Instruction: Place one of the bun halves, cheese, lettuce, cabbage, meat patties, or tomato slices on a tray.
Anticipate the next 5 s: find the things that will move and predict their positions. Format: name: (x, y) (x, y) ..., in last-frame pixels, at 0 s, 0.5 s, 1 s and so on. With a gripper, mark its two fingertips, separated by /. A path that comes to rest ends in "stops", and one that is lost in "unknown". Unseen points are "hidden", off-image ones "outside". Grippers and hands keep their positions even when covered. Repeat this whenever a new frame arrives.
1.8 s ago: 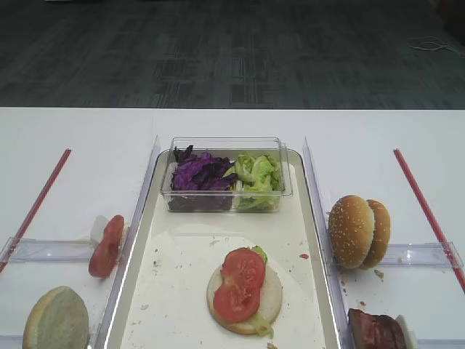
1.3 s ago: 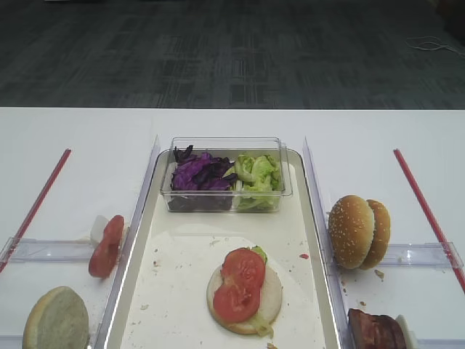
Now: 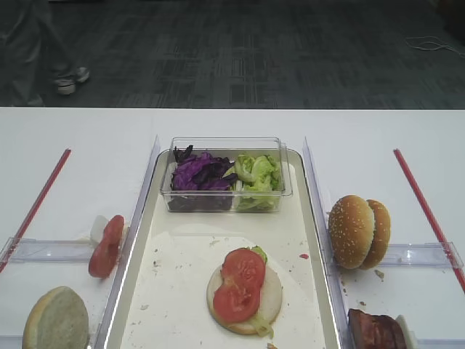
black robot gripper: outside outside outside outside (25, 105)/(84, 107) (51, 128)/(104, 131) (62, 134)/(112, 136) (90, 138)/(139, 143) (133, 139)/(178, 146) (174, 142)/(214, 150) (187, 154)/(225, 161)

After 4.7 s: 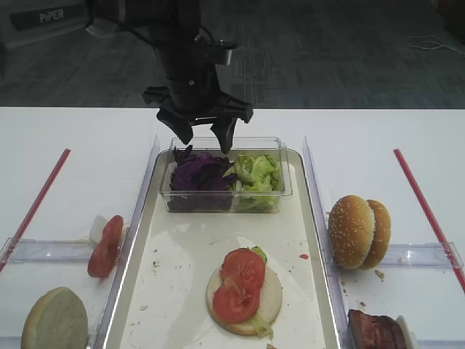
purple cabbage leaf: (198, 167) (198, 167) (198, 167) (198, 168) (198, 169) (198, 169) (198, 167) (196, 157) (195, 146) (195, 142) (195, 137)
black robot gripper: (187, 144)/(226, 153) (188, 162)/(224, 167) (189, 174)/(221, 178) (190, 177)/(215, 181) (194, 178)/(206, 180) (196, 178)/(201, 179) (196, 174)/(201, 175) (195, 160)/(200, 161) (197, 145)/(202, 146) (197, 140)/(202, 140) (198, 134)/(203, 135)

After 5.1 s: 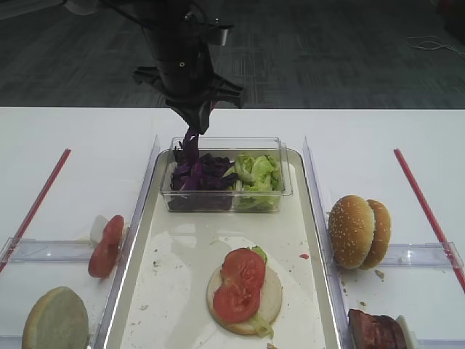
purple cabbage leaf: (195, 136) (214, 147) (233, 158) (252, 177) (250, 205) (244, 229) (236, 268) (236, 283) (240, 290) (242, 292) (244, 293)
black robot gripper: (198, 133)/(203, 134) (217, 143)/(222, 144) (236, 153)/(242, 154) (255, 169)/(262, 170) (254, 197)/(261, 198) (247, 221)/(254, 223) (237, 259)/(244, 261) (238, 275)/(245, 277) (241, 282)/(248, 283) (232, 280)/(252, 291) (220, 276)/(256, 299)

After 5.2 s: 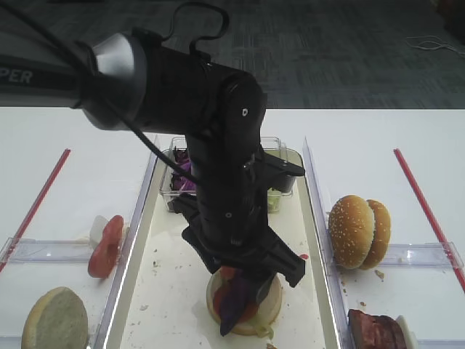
black robot gripper: (214, 273)/(258, 303) (211, 252)/(259, 281) (215, 239)/(264, 266) (203, 226)/(251, 248) (158, 196)/(204, 209) (90, 166)/(136, 172) (37, 153)/(85, 156) (25, 147)/(74, 148) (15, 135)/(63, 137) (0, 171)/(16, 174) outside

